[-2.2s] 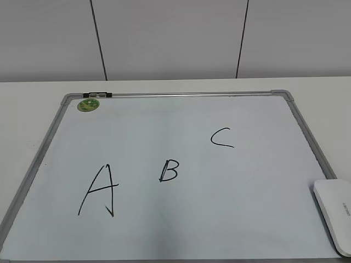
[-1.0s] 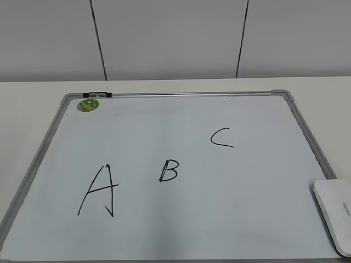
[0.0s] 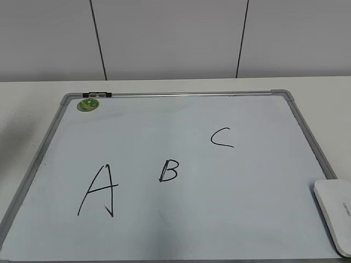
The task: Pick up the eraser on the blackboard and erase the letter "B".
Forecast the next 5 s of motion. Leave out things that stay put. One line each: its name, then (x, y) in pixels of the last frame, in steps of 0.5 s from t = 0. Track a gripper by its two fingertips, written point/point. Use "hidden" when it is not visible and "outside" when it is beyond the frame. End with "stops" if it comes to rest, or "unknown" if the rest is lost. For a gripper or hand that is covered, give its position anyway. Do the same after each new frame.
robot's left gripper: outside (10, 124)/(27, 123) (27, 135)/(40, 135) (34, 150)/(47, 150) (42, 150)/(43, 150) stops
robot's right gripper: outside outside outside outside outside outside outside outside (346, 224)/outside (331, 215)/outside (330, 210)/outside

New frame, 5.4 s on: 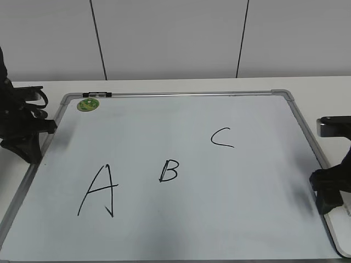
white eraser: (343, 217) (343, 217) (343, 217) (332, 212) (276, 188) (219, 164) (204, 169) (197, 174) (195, 175) (199, 171) (203, 168)
robot's right gripper: (323, 212)/outside (321, 217)/outside (324, 217)/outside (325, 213)/outside (268, 164)/(296, 160) (200, 161)/(224, 154) (183, 168)/(206, 160) (181, 175)/(204, 165) (157, 189)/(180, 175) (162, 185)/(186, 172) (187, 168)/(210, 158)

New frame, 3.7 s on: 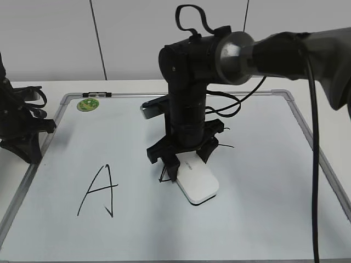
white eraser: (192, 176) (197, 173) (201, 170) (221, 164) (263, 154) (305, 144) (322, 152) (320, 154) (315, 144) (311, 138) (311, 144)
robot's right gripper: (173, 178)/(195, 167) (156, 190)/(179, 176) (173, 177)/(196, 166) (193, 162)/(216, 152) (237, 113)/(264, 107) (298, 140)/(328, 138) (301, 154)/(328, 156) (303, 158)/(329, 159) (296, 137)/(322, 138) (292, 134)/(317, 135) (293, 147)/(317, 148)

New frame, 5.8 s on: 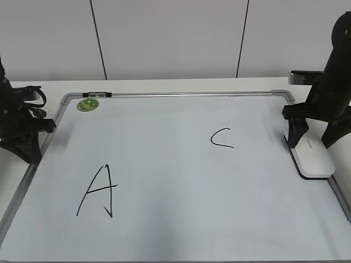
robot's left gripper: (43, 150)/(46, 150) (41, 148)/(47, 148) (29, 128)/(50, 127) (16, 103)/(37, 103) outside outside outside stops
robot's right gripper: (293, 146)/(321, 147) (301, 131)/(331, 131) (300, 131)/(330, 131) (291, 118)/(321, 118) (299, 130)/(334, 125) (336, 159)/outside outside outside stops

